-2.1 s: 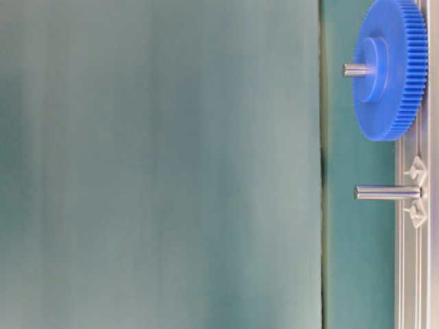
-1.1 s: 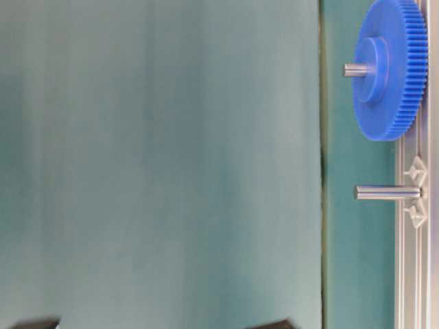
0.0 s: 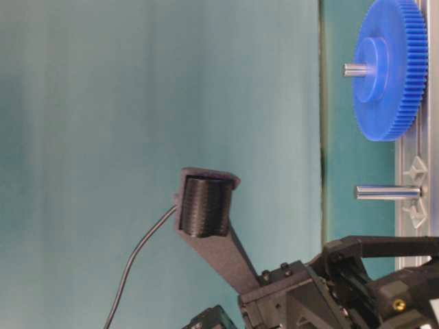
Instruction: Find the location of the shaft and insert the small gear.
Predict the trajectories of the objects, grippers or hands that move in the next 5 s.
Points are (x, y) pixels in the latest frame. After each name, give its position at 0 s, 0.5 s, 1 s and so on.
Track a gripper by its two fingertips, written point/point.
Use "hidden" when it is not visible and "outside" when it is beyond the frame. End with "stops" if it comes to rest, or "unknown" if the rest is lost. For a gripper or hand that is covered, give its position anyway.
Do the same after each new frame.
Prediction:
small blue gear: hidden hidden hidden hidden hidden (342, 226) (315, 206) (354, 194) stops
black robot gripper: outside outside outside outside outside (334, 236)/(318, 224) (312, 214)/(297, 206) (351, 199)/(334, 193) (353, 193)/(336, 188) stops

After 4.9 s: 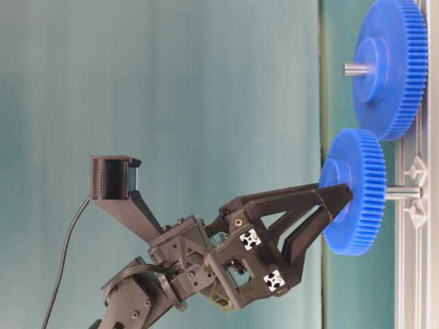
small blue gear: (353, 192) (353, 192) (353, 192) (361, 192) (375, 192) (386, 193) (390, 193) (404, 193) stops
black robot gripper: (350, 191)/(335, 188) (350, 192)/(335, 188) (346, 210)/(330, 205) (340, 211)/(327, 205) (336, 193)/(327, 187) (335, 181)/(331, 176) (357, 199)/(350, 195) (388, 238)/(375, 233) (302, 267)/(295, 254) (218, 296)/(216, 275) (224, 312)/(221, 288)

